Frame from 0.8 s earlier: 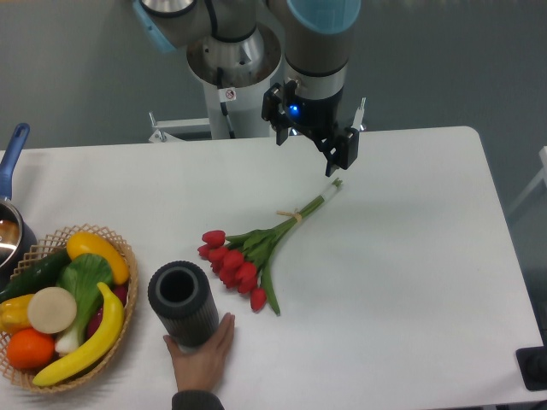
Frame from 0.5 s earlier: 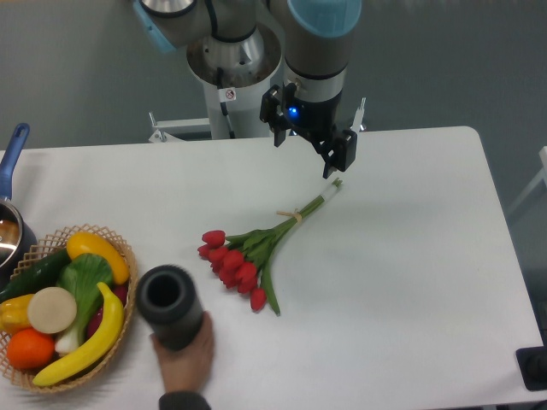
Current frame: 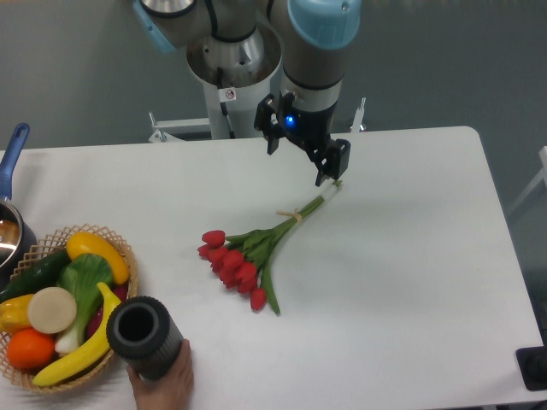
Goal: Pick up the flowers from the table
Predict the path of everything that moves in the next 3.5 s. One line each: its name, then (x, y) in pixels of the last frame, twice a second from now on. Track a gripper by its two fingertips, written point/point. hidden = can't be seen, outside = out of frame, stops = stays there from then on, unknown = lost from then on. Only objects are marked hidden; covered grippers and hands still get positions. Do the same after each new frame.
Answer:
bouquet of red tulips: (258, 249) (258, 249) (258, 249) (258, 249) (258, 249) (259, 250) (261, 246) (270, 241)
gripper: (318, 179)/(273, 150) (310, 197)/(266, 175) (306, 221)/(267, 200) (297, 245)/(260, 221) (283, 254)/(250, 228) (270, 250)/(261, 243) (272, 241)/(268, 239) (283, 236)/(279, 233)

